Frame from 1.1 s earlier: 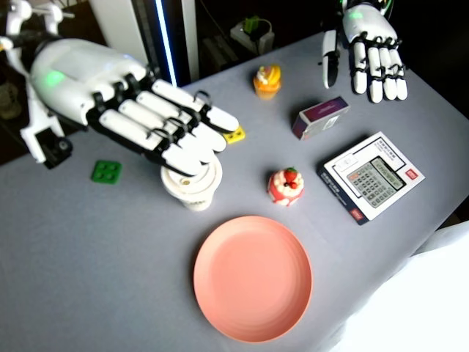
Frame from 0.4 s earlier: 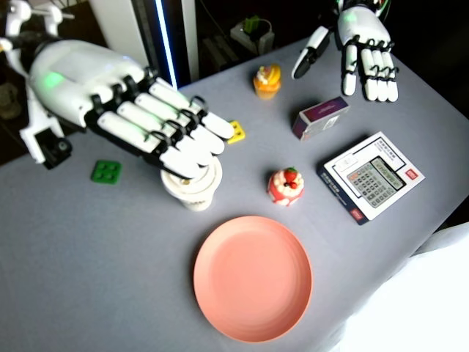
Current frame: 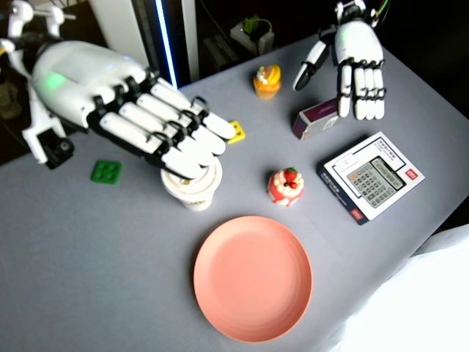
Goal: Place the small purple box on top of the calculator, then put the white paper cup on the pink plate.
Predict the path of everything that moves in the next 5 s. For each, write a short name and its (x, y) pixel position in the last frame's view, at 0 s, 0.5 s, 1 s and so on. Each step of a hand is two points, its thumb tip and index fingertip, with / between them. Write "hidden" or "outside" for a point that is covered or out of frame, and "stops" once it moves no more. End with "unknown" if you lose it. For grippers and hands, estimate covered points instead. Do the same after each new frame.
small purple box: (320, 118) (317, 114) (327, 107) (344, 105) (371, 120) (383, 140) (384, 145) (385, 150) (385, 155) stops
left robot hand: (169, 122)/(233, 135) (169, 122)/(234, 136) (170, 123)/(234, 136) (171, 124)/(235, 138) (173, 126)/(235, 140) (174, 127)/(236, 142) (175, 126)/(238, 138) (177, 125)/(240, 135) (178, 123)/(241, 130) (180, 123)/(238, 136) (191, 140)/(239, 167)
right robot hand: (296, 89)/(343, 116) (304, 100)/(326, 134) (318, 98)/(336, 131) (336, 97)/(356, 127) (358, 113)/(382, 143) (368, 136)/(397, 154) (372, 128)/(421, 145) (376, 120)/(445, 136) (377, 107)/(460, 120) (367, 80)/(444, 75) (358, 72)/(434, 48)

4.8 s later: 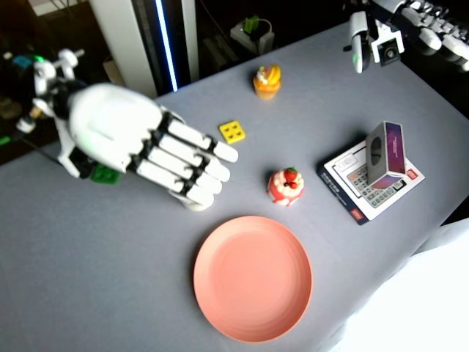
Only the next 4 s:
white paper cup: (192, 180) (192, 180) (199, 175) (206, 171) (244, 200) (248, 252) (251, 255) stops
left robot hand: (186, 133)/(236, 157) (198, 151)/(244, 182) (201, 151)/(246, 181) (204, 150)/(248, 180) (236, 180)/(289, 221) (251, 222)/(298, 287) (260, 220)/(313, 293) (261, 205)/(321, 274) (267, 165)/(347, 219)
right robot hand: (359, 72)/(436, 48) (357, 73)/(430, 48) (356, 73)/(427, 51) (355, 74)/(424, 54) (351, 74)/(423, 57) (346, 81)/(412, 67) (347, 80)/(416, 66) (346, 81)/(416, 69) (344, 83)/(410, 73)

